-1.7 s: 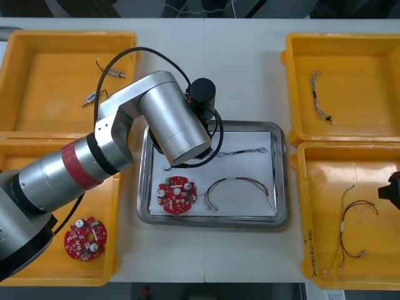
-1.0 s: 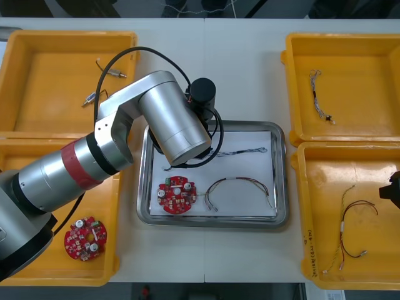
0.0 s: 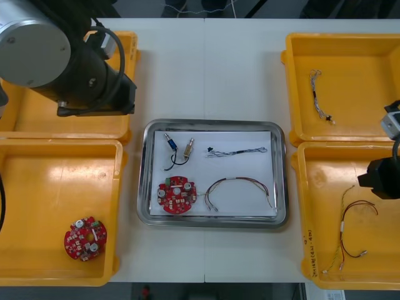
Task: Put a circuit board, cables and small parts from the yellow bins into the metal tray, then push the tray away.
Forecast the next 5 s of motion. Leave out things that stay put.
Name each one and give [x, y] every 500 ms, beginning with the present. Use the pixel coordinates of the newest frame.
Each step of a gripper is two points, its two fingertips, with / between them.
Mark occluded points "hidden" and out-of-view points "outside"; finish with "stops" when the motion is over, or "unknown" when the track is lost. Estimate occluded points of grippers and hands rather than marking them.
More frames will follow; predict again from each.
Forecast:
metal tray: [212, 173] [212, 173] [212, 173] [212, 173] [212, 173] [212, 173] [212, 173] [211, 169] [209, 161] [209, 143] [210, 120]
robot's left gripper: [130, 111]/[107, 112] [75, 129]/[52, 130] [36, 151]/[11, 149] [16, 162]/outside stops
robot's right gripper: [359, 181]/[382, 178] [290, 176]/[307, 163] [248, 206]/[259, 185] [234, 224]/[240, 200] [225, 229]/[226, 205] [215, 237]/[216, 214] [213, 234]/[214, 213] [213, 225]/[213, 218] [210, 213]/[210, 207] [212, 191]/[212, 185] [213, 164]/[213, 159]

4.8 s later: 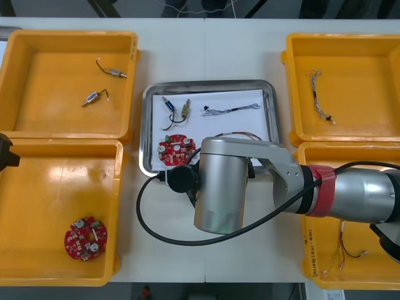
metal tray: [211, 127] [210, 108] [210, 89] [209, 75] [209, 69] [208, 64] stops
robot's right gripper: [213, 175]/[213, 170] [213, 148]/[213, 143] [213, 128]/[213, 123] [209, 113]/[209, 108] [208, 104]/[208, 100] [206, 113]/[207, 94] [198, 123]/[203, 102] [232, 150]/[244, 130] [262, 147]/[282, 136] [316, 142]/[338, 140] [370, 152]/[395, 152]

